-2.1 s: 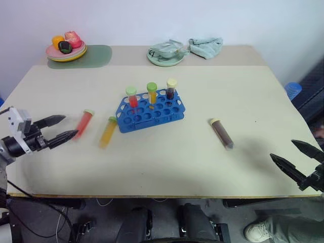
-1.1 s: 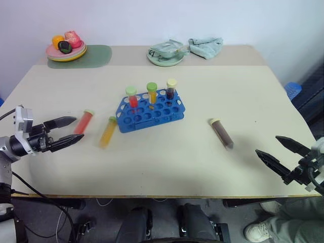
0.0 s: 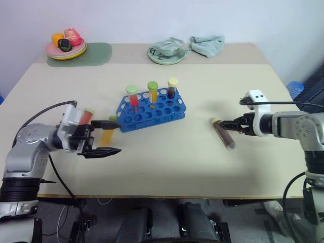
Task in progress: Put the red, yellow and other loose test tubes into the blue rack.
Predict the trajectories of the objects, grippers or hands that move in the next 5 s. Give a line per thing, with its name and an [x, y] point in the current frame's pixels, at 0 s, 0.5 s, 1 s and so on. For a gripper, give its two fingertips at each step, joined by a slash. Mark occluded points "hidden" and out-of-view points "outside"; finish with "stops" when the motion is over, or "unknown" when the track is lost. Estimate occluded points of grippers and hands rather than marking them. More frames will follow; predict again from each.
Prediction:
brown test tube with cream cap: [222, 134] [222, 134] [210, 112] [187, 83] [175, 87] [170, 93] [171, 94] [172, 94] [173, 94] stops
yellow test tube with green cap: [108, 133] [107, 132] [107, 132] [106, 132] [103, 133] stops
red test tube with light green cap: [84, 124] [82, 124] hidden [81, 124] [78, 126] stops
left gripper: [122, 126]/[121, 150] [130, 130]/[130, 155] [127, 126]/[131, 149] [119, 119]/[128, 137] [114, 119]/[126, 136] [111, 119]/[123, 136] [108, 117]/[120, 134] [108, 116]/[121, 133] [111, 117]/[124, 133] [113, 117]/[127, 132] [113, 119]/[127, 133]
right gripper: [219, 125]/[223, 127] [212, 128]/[216, 128] [201, 106]/[207, 103] [179, 75]/[189, 70] [168, 77]/[180, 75] [164, 83]/[175, 81] [164, 87]/[178, 84] [164, 89]/[180, 85] stops

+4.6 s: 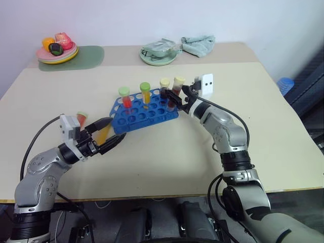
brown test tube with cream cap: [175, 94] [176, 93] [176, 93] [174, 98] [174, 102] [176, 103] [177, 103] stops
yellow test tube with green cap: [102, 134] [103, 134] [104, 134] [104, 134] [105, 133] [106, 133] [108, 132] [109, 131] [112, 131] [114, 130] [105, 133]
red test tube with light green cap: [76, 128] [77, 127] [78, 127] [78, 127] [79, 126] [81, 124] [82, 123] [84, 123] hidden hidden hidden
left gripper: [113, 118]/[127, 133] [113, 119]/[127, 134] [112, 120]/[126, 134] [112, 120]/[126, 135] [99, 117]/[116, 127] [85, 118]/[101, 120] [91, 127]/[98, 123] [103, 130]/[107, 129] [109, 129]/[114, 129] [116, 129]/[121, 130] [111, 126]/[116, 127]
right gripper: [165, 90]/[182, 86] [167, 89]/[181, 86] [169, 89]/[179, 86] [166, 93]/[180, 89] [171, 102]/[186, 92] [185, 124]/[196, 103] [197, 143]/[202, 116] [197, 140]/[202, 113] [196, 139]/[202, 111] stops

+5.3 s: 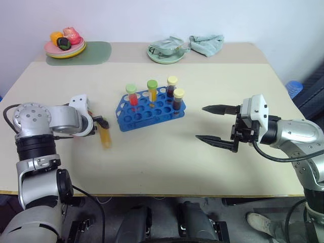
yellow test tube with green cap: [104, 134] [104, 135] [126, 117] [149, 101] [160, 99] [164, 99] [163, 102] [162, 105] stops
left gripper: [105, 126]/[108, 127] [108, 128]/[111, 127] [128, 109]/[133, 110] [148, 91]/[157, 95] [158, 90]/[168, 94] [161, 91]/[172, 95] [140, 87]/[149, 88] [103, 80]/[111, 75] [78, 89]/[85, 84] [84, 111]/[88, 112] [91, 117]/[94, 118]
right gripper: [195, 136]/[201, 108] [195, 137]/[201, 109] [198, 135]/[206, 109] [200, 134]/[211, 108] [208, 137]/[220, 113] [210, 137]/[223, 113] [207, 136]/[220, 112] [203, 134]/[215, 110] [199, 133]/[211, 109] stops

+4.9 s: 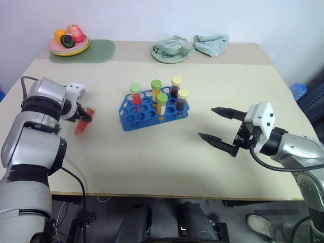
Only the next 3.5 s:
red test tube with light green cap: [85, 120] [95, 113] [128, 91] [143, 99] [143, 104] [141, 104] [140, 107] [141, 111]
left gripper: [89, 119]/[92, 120] [99, 110]/[102, 111] [126, 85]/[136, 89] [140, 94]/[150, 98] [140, 99]/[151, 103] [137, 100]/[149, 103] [136, 101]/[148, 106] [134, 102]/[148, 113]
right gripper: [198, 133]/[211, 109] [199, 134]/[212, 109] [206, 137]/[218, 114] [215, 140]/[229, 118] [217, 140]/[232, 118] [217, 139]/[232, 117] [216, 137]/[231, 114] [215, 135]/[230, 113]

